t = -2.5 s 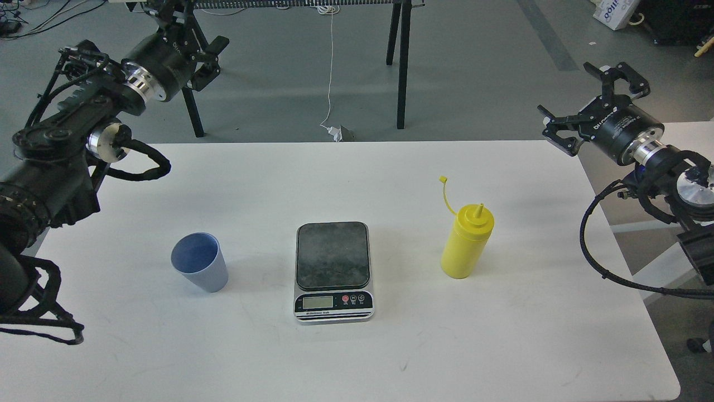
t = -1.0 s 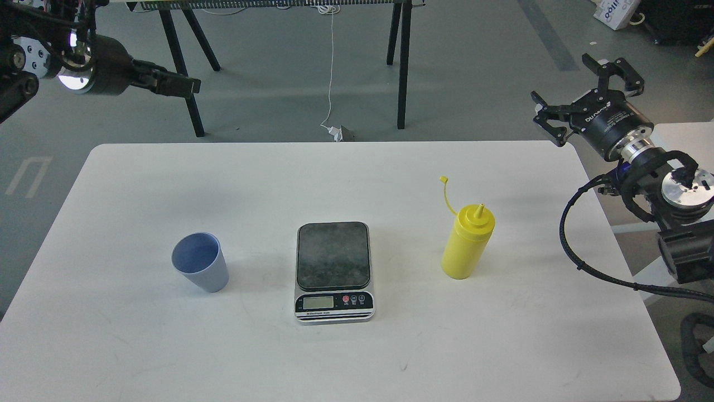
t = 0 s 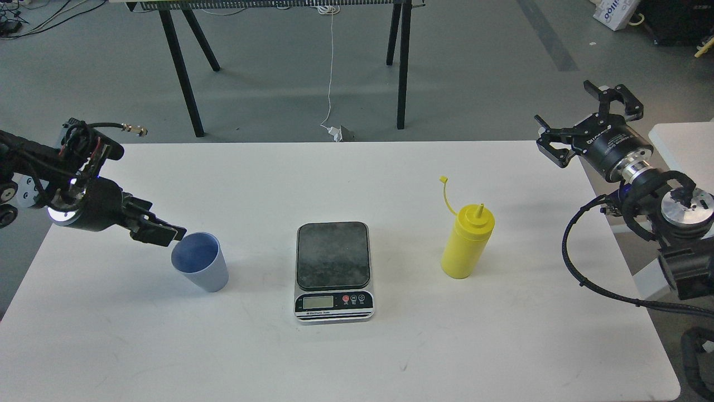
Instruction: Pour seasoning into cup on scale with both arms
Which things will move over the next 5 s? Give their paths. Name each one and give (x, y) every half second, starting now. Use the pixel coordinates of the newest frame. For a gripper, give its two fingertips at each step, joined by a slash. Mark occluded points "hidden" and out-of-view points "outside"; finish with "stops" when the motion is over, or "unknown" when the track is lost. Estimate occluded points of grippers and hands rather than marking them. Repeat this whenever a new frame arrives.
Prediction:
blue plastic cup: (201, 262) (201, 262) (201, 262) (201, 262) (204, 264) (223, 193) (317, 187) (321, 227) (325, 239) (327, 240) (337, 234)
robot's left gripper: (182, 233)/(150, 207) (197, 243)/(167, 222) (191, 252)/(165, 235) (193, 253)/(176, 242) (189, 255)/(188, 255) (205, 191)/(205, 191) (307, 173)/(306, 172) (310, 215)/(309, 214) (314, 226)/(312, 225) (319, 230)/(307, 220) (321, 188)/(291, 172)
robot's right gripper: (585, 82)/(539, 112) (587, 91)/(541, 121) (587, 95)/(542, 125) (590, 98)/(544, 128) (590, 102)/(545, 131) (591, 103)/(546, 132) (594, 104)/(548, 132) (596, 111)/(551, 138) (598, 112)/(553, 139) (599, 114)/(554, 142) (575, 121)/(535, 152)

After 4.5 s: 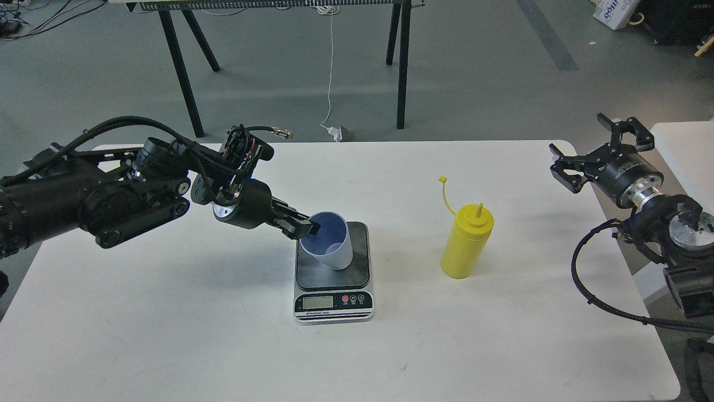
yellow squeeze bottle: (467, 241) (467, 241) (467, 241) (467, 241) (467, 241) (467, 241) (467, 241) (467, 241) (472, 217) (480, 161) (455, 84)
robot's left gripper: (319, 230)/(306, 219) (321, 184)/(291, 169) (273, 61)/(246, 80) (255, 77)/(233, 102) (245, 61)/(228, 91) (243, 73)/(226, 103) (237, 79)/(220, 108) (233, 88)/(216, 117) (232, 91)/(215, 120) stops
robot's right gripper: (599, 114)/(554, 142) (573, 120)/(533, 152) outside/(582, 36) (666, 127)/(614, 139) (550, 248)/(511, 260) (517, 257)/(480, 272) (492, 248)/(456, 264) (481, 241)/(447, 257) (457, 234)/(451, 237) (476, 138)/(473, 140) (452, 66)/(452, 68)

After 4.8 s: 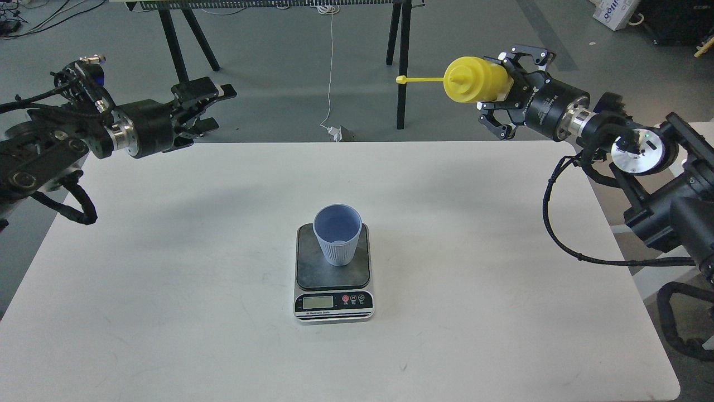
yellow squeeze bottle: (480, 80) (411, 89) (362, 103) (346, 121) (344, 126) (387, 58) (499, 15) (515, 127) (510, 218) (496, 240) (489, 250)
robot's left gripper: (231, 93)/(215, 122) (224, 98)/(209, 128) (216, 102)/(201, 132) (219, 105)/(204, 135) (222, 105)/(207, 135) (222, 106)/(207, 136) (216, 108)/(200, 138) (218, 111)/(202, 141) (219, 122)/(203, 151) stops
robot's right gripper: (469, 67)/(468, 69) (409, 77)/(410, 78) (349, 82)/(351, 83) (333, 105)/(335, 106) (333, 114)/(335, 115) (362, 35)/(363, 38) (498, 15)/(496, 16) (513, 122)/(510, 124) (493, 213)/(489, 215) (485, 228)/(476, 234) (488, 239)/(466, 254)

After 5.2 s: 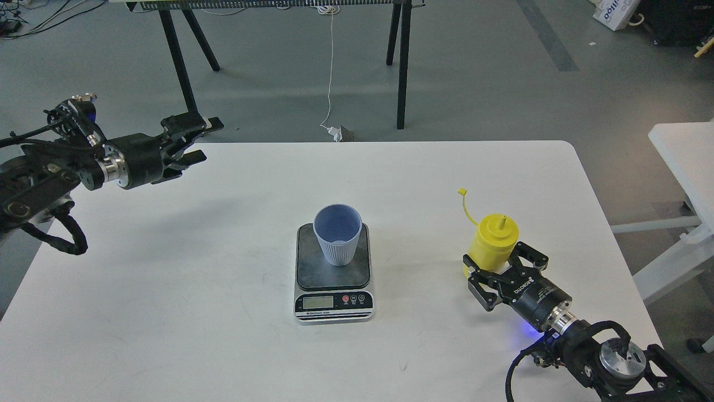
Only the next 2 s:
robot's left gripper: (218, 123)/(203, 152) (218, 123)/(203, 152) (219, 123)/(204, 152) (211, 113)/(198, 144) (144, 47)/(162, 93)
robot's right gripper: (499, 236)/(464, 260) (507, 246)/(471, 271) (554, 269)/(517, 298) (618, 136)/(566, 167) (577, 80)/(531, 112)

